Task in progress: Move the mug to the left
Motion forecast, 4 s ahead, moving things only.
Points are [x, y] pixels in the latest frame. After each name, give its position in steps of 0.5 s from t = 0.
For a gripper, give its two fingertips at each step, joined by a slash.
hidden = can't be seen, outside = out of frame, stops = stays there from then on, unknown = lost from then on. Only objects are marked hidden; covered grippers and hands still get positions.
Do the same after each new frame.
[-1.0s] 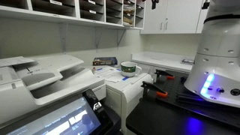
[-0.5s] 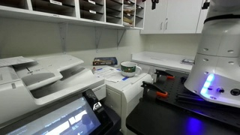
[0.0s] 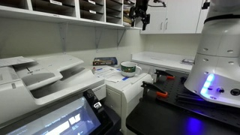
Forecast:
green and white mug: [129, 69] [129, 69] [129, 69] [129, 69] [130, 69] [130, 69] [121, 71] [121, 72] [120, 73]
gripper: [143, 30]/[133, 27] [141, 49]/[130, 49] [135, 59]/[124, 60] [128, 63]/[118, 64] [124, 67]/[121, 67] [123, 67]/[122, 68] [114, 68]/[113, 68] [114, 70]/[111, 70] [118, 59]/[109, 60]

